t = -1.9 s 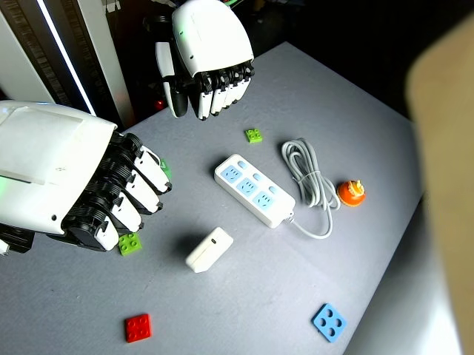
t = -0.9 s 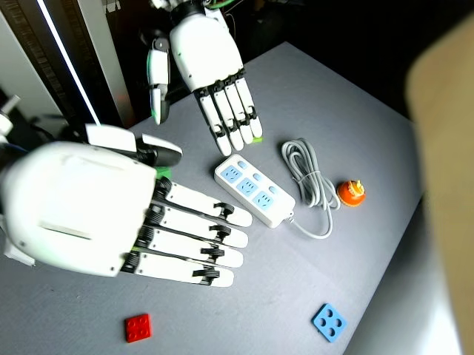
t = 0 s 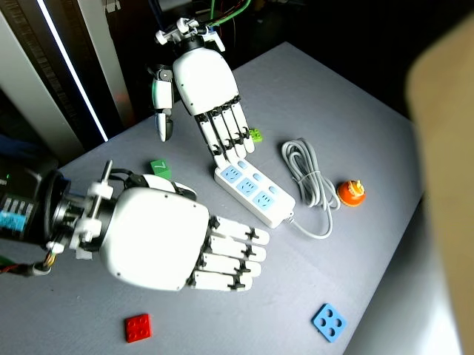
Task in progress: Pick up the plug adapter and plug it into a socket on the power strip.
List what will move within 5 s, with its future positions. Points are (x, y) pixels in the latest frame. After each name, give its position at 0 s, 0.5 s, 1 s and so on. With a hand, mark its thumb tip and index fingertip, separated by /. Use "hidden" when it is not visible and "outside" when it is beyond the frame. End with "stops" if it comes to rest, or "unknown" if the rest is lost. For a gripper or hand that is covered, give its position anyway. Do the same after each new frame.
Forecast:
white plug adapter: hidden (210, 250) (210, 250) (210, 250) (209, 250) (207, 249) (206, 249) hidden (241, 217) (246, 201) (264, 194)
left robot hand: (196, 197)/(269, 238) (197, 209)/(262, 248) (202, 219)/(263, 258) (203, 223)/(262, 259) (205, 226)/(254, 258) (203, 233)/(238, 254) (209, 233)/(235, 246) (228, 219)/(256, 232) (237, 207)/(263, 216) (246, 187)/(270, 194) (263, 179)/(286, 188)

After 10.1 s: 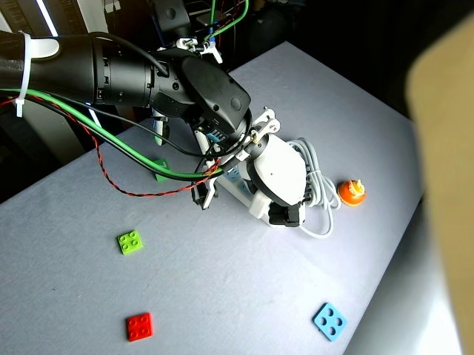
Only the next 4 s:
left robot hand: (265, 181)/(288, 190) (264, 182)/(287, 192) (267, 177)/(299, 189) (269, 171)/(310, 186) (271, 166)/(321, 183) (256, 127)/(304, 173) (167, 157)/(248, 208) (157, 174)/(218, 222) (150, 181)/(197, 231)
right robot hand: (160, 145)/(215, 173) (159, 144)/(215, 173) (159, 145)/(215, 174) (160, 146)/(215, 174) (160, 146)/(216, 175) (160, 141)/(218, 169) (173, 138)/(236, 165) (210, 138)/(265, 159) (226, 132)/(258, 134)

